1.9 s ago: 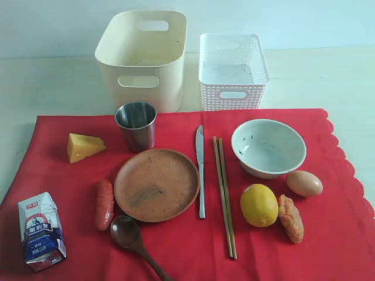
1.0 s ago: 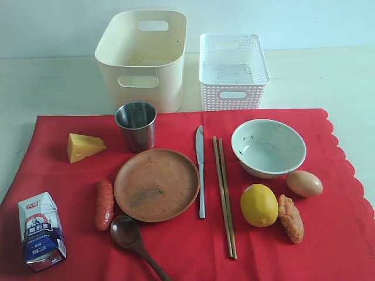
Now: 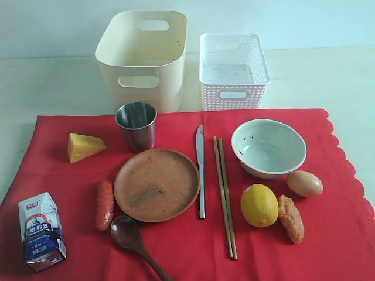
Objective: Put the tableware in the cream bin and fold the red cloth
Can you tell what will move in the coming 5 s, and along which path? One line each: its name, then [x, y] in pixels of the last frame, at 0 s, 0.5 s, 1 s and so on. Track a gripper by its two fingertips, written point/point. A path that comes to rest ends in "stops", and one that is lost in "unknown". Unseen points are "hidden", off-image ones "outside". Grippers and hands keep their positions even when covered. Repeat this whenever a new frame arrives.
brown egg: [304, 183] [304, 183] [304, 183] [304, 183] [305, 181] [302, 175] [301, 174] [301, 174] hidden hidden hidden
white bowl: [268, 148] [268, 148] [268, 148] [268, 148] [268, 148] [266, 146] [265, 145] [264, 143] stops
robot's right gripper: outside outside [341, 164]/[360, 168] [294, 181]/[332, 176] [293, 199]/[327, 188] [309, 186]/[310, 186] [292, 188]/[326, 180] [288, 168]/[324, 160] [280, 174]/[318, 162] [282, 178]/[312, 167] [285, 139]/[318, 126]

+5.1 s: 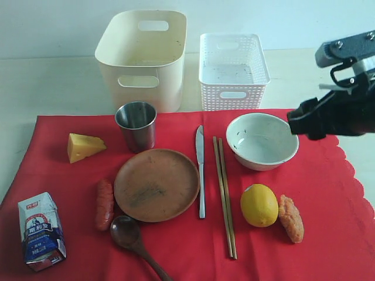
brown egg: hidden hidden [243, 62] [234, 78] [226, 71] hidden [221, 66] stops
blue and white milk carton: [42, 232] [42, 232] [42, 232] [42, 232] [42, 232] [42, 232] [42, 232] [42, 233] [48, 229] [90, 159] [181, 55]
robot's right gripper: [287, 119]/[322, 109] [247, 57]/[277, 52] [226, 59]/[252, 56] [223, 38]/[253, 33] [184, 48]/[185, 48] [62, 162]/[92, 135] [3, 250]/[50, 188] [10, 250]/[61, 195] [30, 246]/[56, 218] [40, 180]/[70, 155] [176, 40]/[205, 31]

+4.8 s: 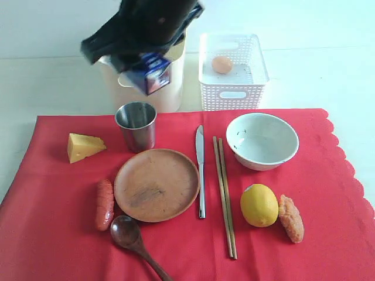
blue and white milk carton: [144, 67] [237, 37] [231, 71] [226, 75] [223, 78] [223, 78] hidden [223, 78] [223, 78] [223, 78] hidden
robot's right gripper: [116, 66]/[147, 52] [217, 27]/[242, 23] [216, 60]/[237, 59] [211, 41]/[250, 37] [219, 9]/[220, 9] [113, 86]/[113, 86] [67, 122]/[70, 120] [47, 152]/[78, 121] [64, 170]/[89, 137] [67, 163]/[83, 140] [78, 143]/[79, 142]

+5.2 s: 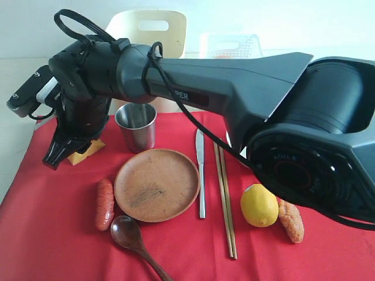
yellow cheese wedge: [84, 149] [82, 149] [81, 150] [81, 151] [80, 149] [81, 146] [81, 146] [84, 146] [64, 94] [104, 61] [199, 48]
robot's right gripper: [74, 148]/[87, 132] [53, 166]/[74, 131] [67, 167]/[82, 138] [73, 150]/[78, 141] [69, 152]/[69, 152] [63, 157]/[58, 123] [76, 165]/[70, 135] [80, 162]/[73, 136] [54, 123]/[55, 100] [83, 32]/[98, 15] [186, 39]/[203, 28]

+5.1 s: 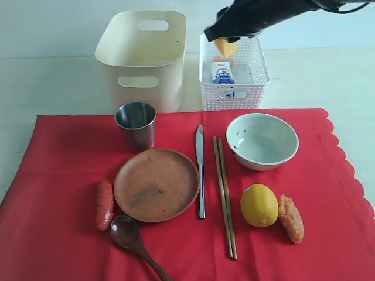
yellow cheese wedge: [224, 44] [240, 68] [243, 77] stops
yellow lemon: [259, 205] [259, 205] [259, 205] [259, 205] [259, 205] [259, 204] [259, 199] [261, 182] [257, 141] [239, 63] [242, 51]
robot's right gripper: [213, 35]/[231, 27] [231, 56]/[248, 53] [222, 54]/[257, 52] [231, 0]/[233, 0] [249, 136]/[249, 136] [245, 192]/[284, 177] [241, 205]/[278, 189] [244, 207]/[272, 193] [241, 152]/[274, 143] [221, 51]/[254, 44] [223, 62]/[248, 59]

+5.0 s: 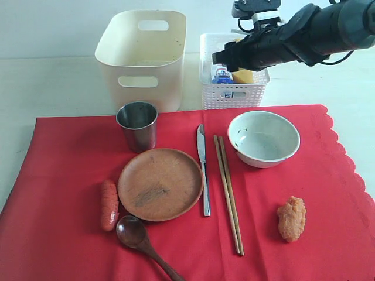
yellow lemon: [242, 51] [243, 76] [243, 87] [247, 87] [247, 87] [247, 87] [247, 87] [247, 87] [247, 87] hidden hidden
fried chicken piece: [291, 219] [291, 219] [291, 219] [291, 219] [291, 219] [287, 186] [276, 124] [246, 42] [226, 50] hidden hidden
robot's right gripper: [223, 62]/[248, 59] [215, 55]/[255, 50] [253, 19]/[255, 18] [306, 131]/[306, 131] [268, 210]/[302, 197] [280, 219]/[302, 211] [267, 114]/[290, 108] [228, 43]/[247, 38] [209, 52]/[240, 48] [205, 52]/[223, 47] [172, 118]/[173, 118]

